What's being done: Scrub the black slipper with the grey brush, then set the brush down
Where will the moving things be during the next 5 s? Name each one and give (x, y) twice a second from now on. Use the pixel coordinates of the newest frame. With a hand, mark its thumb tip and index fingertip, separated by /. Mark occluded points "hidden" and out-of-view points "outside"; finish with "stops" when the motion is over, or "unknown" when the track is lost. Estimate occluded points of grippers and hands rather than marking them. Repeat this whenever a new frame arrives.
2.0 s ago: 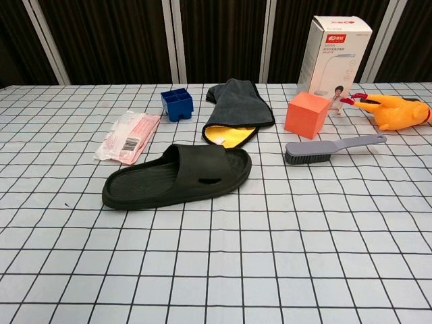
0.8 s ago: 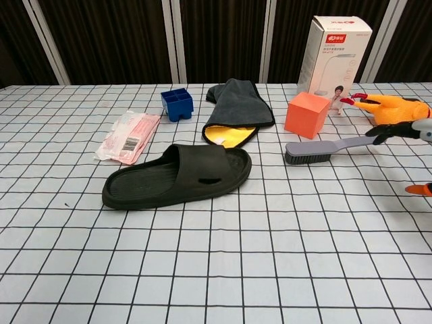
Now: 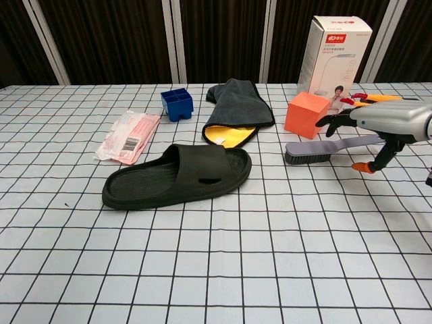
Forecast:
grey brush: (329, 148) (329, 148) (330, 151) (330, 152) (334, 153) (329, 151) (311, 147) (290, 142) (285, 139) (279, 135) (271, 132)
left robot hand: outside outside outside outside outside outside outside (7, 140)/(38, 102) (64, 153)/(97, 119) (102, 189)/(139, 154) (113, 213)/(151, 180)
right robot hand: (352, 166)/(316, 125) (330, 163)/(296, 124) (324, 164)/(300, 142) (321, 164)/(302, 146) (319, 162)/(304, 143) (315, 161)/(300, 142) (297, 158)/(280, 139) (274, 154)/(258, 134) (268, 150)/(253, 131) (262, 147)/(247, 127) (252, 144)/(239, 123)

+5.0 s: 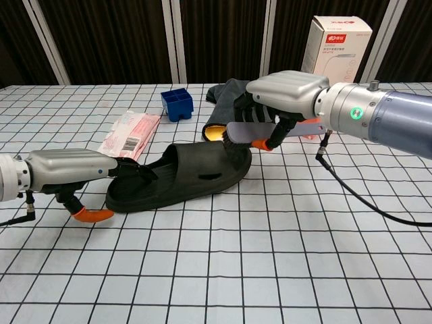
grey brush: (271, 132) (237, 144) (225, 147) (243, 148) (221, 151) (225, 154) (248, 152) (259, 138) (336, 122) (403, 156) (413, 200)
left robot hand: (113, 213)/(151, 180) (113, 211)/(151, 178) (111, 208)/(149, 178) (106, 208)/(143, 178) (109, 208)/(144, 179) (107, 208)/(143, 178) (102, 207)/(139, 177) (99, 196)/(141, 156) (49, 167)/(95, 105) outside outside
right robot hand: (252, 144)/(239, 123) (221, 157)/(205, 136) (211, 161)/(196, 139) (227, 162)/(213, 141) (208, 167)/(191, 144) (211, 170)/(195, 147) (232, 168)/(217, 146) (243, 154)/(227, 131) (317, 136)/(302, 113) (386, 168)/(371, 144) (406, 212)/(388, 186)

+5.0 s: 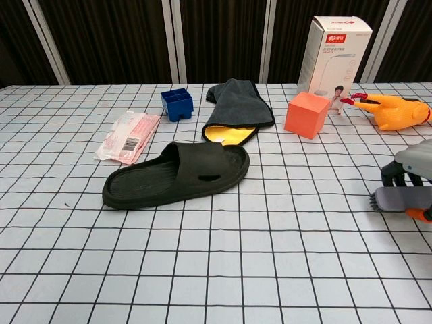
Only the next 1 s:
right robot hand: (406, 212)/(388, 186) (397, 211)/(362, 174) (403, 196)/(358, 152)

